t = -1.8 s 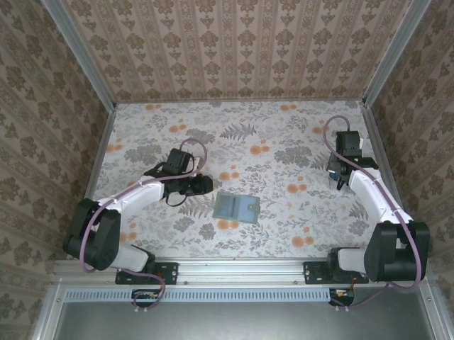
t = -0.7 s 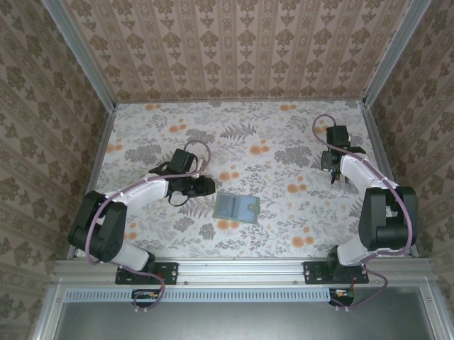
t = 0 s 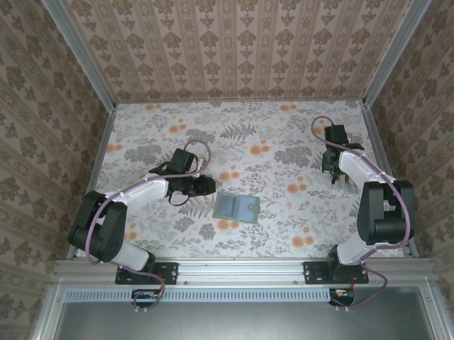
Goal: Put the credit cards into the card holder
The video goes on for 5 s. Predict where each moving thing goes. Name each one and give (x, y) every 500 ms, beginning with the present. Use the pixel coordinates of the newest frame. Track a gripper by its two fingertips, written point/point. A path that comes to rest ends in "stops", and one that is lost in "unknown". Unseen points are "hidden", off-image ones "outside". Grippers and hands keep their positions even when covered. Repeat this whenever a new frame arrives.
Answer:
orange credit card with black stripe: hidden hidden (265, 189) (246, 204) (240, 205) (238, 205) (242, 204) (244, 203) (241, 203) (240, 203) (238, 203)
robot's left gripper: (208, 190)/(214, 189) (208, 191)/(215, 190) (211, 199)/(218, 198) (211, 206)/(218, 205) (214, 207)/(217, 207) (216, 208)/(217, 208) (219, 207)/(219, 207) stops
robot's right gripper: (339, 168)/(340, 168) (334, 159)/(334, 159) (259, 197)/(260, 197) (248, 205)/(248, 205) (243, 206)/(243, 206) (242, 206)/(242, 206) (247, 205)/(247, 205) (248, 205)/(248, 205) (242, 205)/(243, 206) stops

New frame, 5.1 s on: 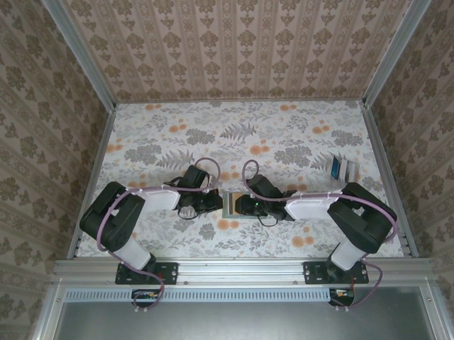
green card holder wallet: (245, 205) (245, 207) (245, 207) (245, 208) (245, 208) (244, 206) (236, 206) (235, 206) stops
robot's left gripper: (222, 207)/(222, 207) (223, 207)/(223, 207) (222, 207)/(224, 207) (216, 210)/(224, 208) (219, 209)/(227, 207) (226, 207)/(232, 204) (230, 203)/(236, 200) (230, 204)/(235, 202) (227, 204)/(231, 203) (224, 205)/(227, 204) (222, 205)/(226, 204)
robot's right gripper: (236, 207)/(242, 208) (235, 210)/(242, 210) (254, 211)/(264, 210) (258, 206)/(270, 204) (265, 207)/(273, 206) (258, 205)/(263, 206) (242, 199)/(248, 200) (253, 203)/(261, 204) (244, 206)/(254, 203) (248, 202)/(253, 201) (244, 200)/(253, 198)

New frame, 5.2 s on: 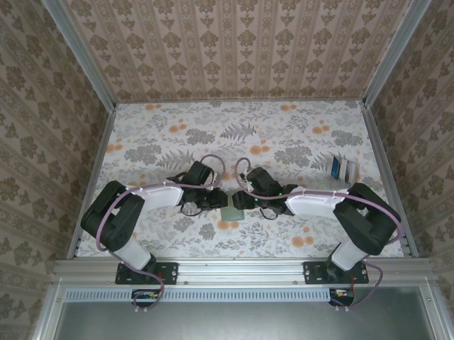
green card holder wallet: (232, 205) (231, 205) (225, 204) stops
robot's left gripper: (223, 205)/(226, 204) (222, 205)/(226, 204) (215, 205)/(222, 203) (207, 203)/(214, 201) (199, 207)/(206, 204) (204, 207)/(211, 205) (207, 206)/(213, 204) (209, 204)/(213, 203) stops
robot's right gripper: (235, 200)/(245, 197) (241, 199)/(251, 196) (245, 195)/(251, 194) (224, 197)/(236, 195) (228, 194)/(232, 193) (229, 191)/(230, 190) (227, 198)/(227, 197) (223, 199)/(223, 199) stops

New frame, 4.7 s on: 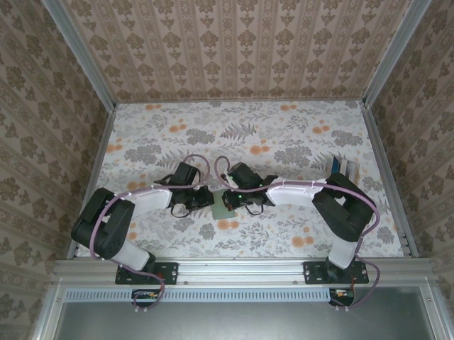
robot's left gripper: (211, 203)/(213, 202) (211, 203)/(213, 202) (211, 203)/(213, 202) (211, 203)/(213, 202) (211, 203)/(212, 202) (211, 203)/(213, 202) (185, 169)/(199, 166) (151, 165)/(179, 169) (130, 167)/(156, 167) (134, 163)/(159, 162) (136, 160)/(160, 159)
robot's right gripper: (225, 201)/(225, 201) (225, 201)/(225, 201) (224, 201)/(225, 201) (222, 200)/(223, 200) (223, 201)/(223, 201) (223, 202)/(223, 202) (223, 183)/(236, 176) (282, 167)/(310, 161) (300, 168)/(325, 166) (303, 162)/(327, 161) (302, 155)/(326, 154)

